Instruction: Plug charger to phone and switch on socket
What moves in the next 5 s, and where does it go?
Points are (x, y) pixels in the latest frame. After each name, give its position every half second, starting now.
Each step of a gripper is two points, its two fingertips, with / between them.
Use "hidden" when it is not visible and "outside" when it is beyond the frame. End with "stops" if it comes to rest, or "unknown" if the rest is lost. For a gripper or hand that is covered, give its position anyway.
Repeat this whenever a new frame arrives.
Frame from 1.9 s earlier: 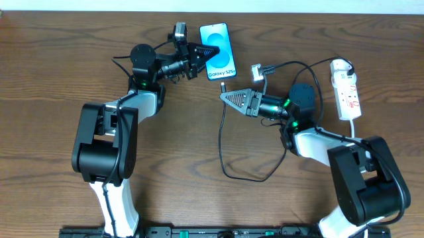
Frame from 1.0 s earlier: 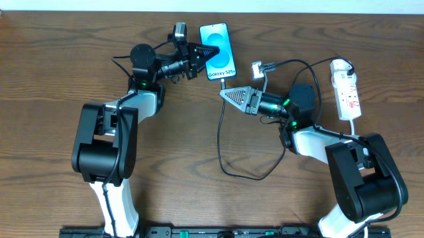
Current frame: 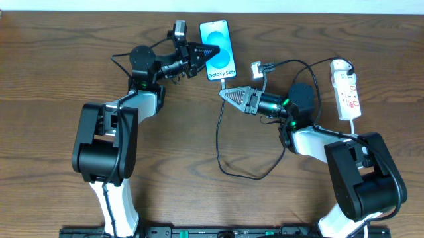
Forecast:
Galaxy smartphone with blue screen: (218, 50) (218, 51) (218, 53) (218, 55) (219, 56) (221, 60) (221, 62) (220, 71) (213, 73) (210, 81) (206, 97)
black charging cable: (282, 132) (282, 132) (282, 133) (282, 134) (282, 134) (282, 135) (282, 135) (283, 138) (284, 139) (284, 140) (287, 145)
robot's left gripper: (219, 49)/(219, 49) (219, 50)/(219, 50) (220, 53)/(220, 52) (220, 55)/(220, 55) (220, 58)/(220, 58) (222, 61)/(222, 61) (221, 61)/(221, 61) (221, 70)/(221, 69) (212, 74)/(212, 74) (211, 81)/(211, 80) (207, 98)/(207, 97)
robot's right gripper: (220, 94)/(220, 94) (219, 96)/(219, 96) (219, 97)/(219, 97) (219, 97)/(219, 97) (221, 97)/(221, 97) (233, 118)/(228, 104) (263, 106)/(259, 95) (265, 89)/(267, 94) (251, 88)/(262, 93) (249, 74)/(272, 74) (260, 79)/(288, 76)

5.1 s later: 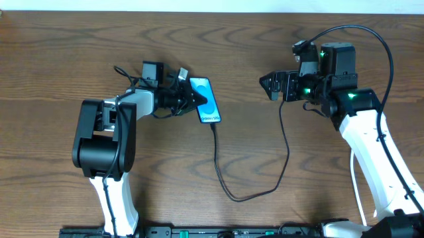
robot's left gripper: (205, 101)/(206, 101) (200, 103)/(207, 98) (189, 107)/(205, 96) (161, 111)/(179, 97) (143, 87)/(167, 78) (144, 96)/(169, 87) stops
robot's right gripper: (260, 81)/(288, 78) (262, 86)/(291, 83) (263, 92)/(292, 88) (268, 96)/(299, 93) (292, 87)/(303, 85) (370, 85)/(370, 85) (371, 89)/(371, 89) (362, 81)/(362, 81) (359, 79)/(359, 79) (357, 81)/(357, 81) (355, 82)/(355, 82)

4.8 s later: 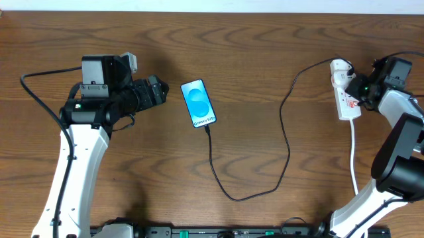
robot's right gripper: (356, 82)/(356, 82) (354, 82)/(354, 82) (340, 83)/(340, 83) (333, 71)/(364, 80) (317, 103)/(354, 103) (318, 107)/(357, 106) (324, 107)/(366, 106) (304, 131)/(343, 121) (299, 138)/(334, 130) stops

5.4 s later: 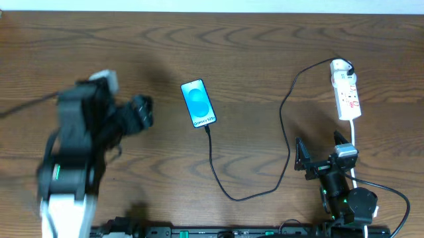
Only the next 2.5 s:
robot's left gripper: (120, 107)/(150, 100) (86, 154)/(117, 143) (88, 135)/(114, 125) (100, 141)/(124, 131) stops

